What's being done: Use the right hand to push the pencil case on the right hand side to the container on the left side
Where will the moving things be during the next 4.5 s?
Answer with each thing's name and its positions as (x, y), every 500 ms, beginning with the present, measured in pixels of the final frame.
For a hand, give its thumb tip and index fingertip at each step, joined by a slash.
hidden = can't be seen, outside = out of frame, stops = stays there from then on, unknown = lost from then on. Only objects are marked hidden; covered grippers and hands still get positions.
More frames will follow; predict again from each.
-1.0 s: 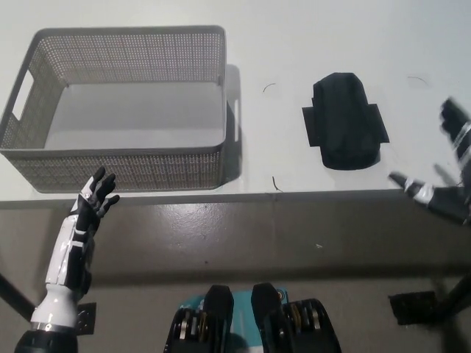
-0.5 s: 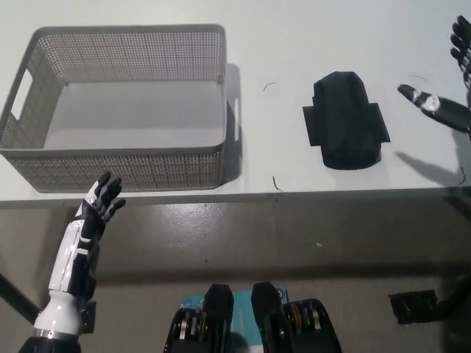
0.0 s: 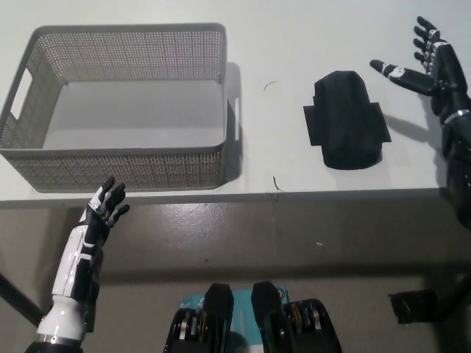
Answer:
black pencil case: (346, 121) (346, 121) (321, 125) (275, 132) (258, 130) (273, 132) stops
left robot hand: (112, 179)/(123, 185) (111, 179)/(122, 185) (108, 178)/(119, 185) (107, 177)/(119, 184) (107, 176)/(118, 183) (106, 174)/(117, 180) (106, 171)/(118, 177) (106, 171)/(118, 177) (104, 156)/(116, 163) (102, 154)/(114, 160)
right robot hand: (372, 63)/(419, 18) (336, 96)/(380, 56) (305, 97)/(345, 68) (255, 102)/(295, 70) (222, 93)/(262, 60) (225, 81)/(267, 43) (262, 39)/(315, 7) (316, 64)/(376, 0) (387, 201)/(458, 112) (361, 249)/(412, 164)

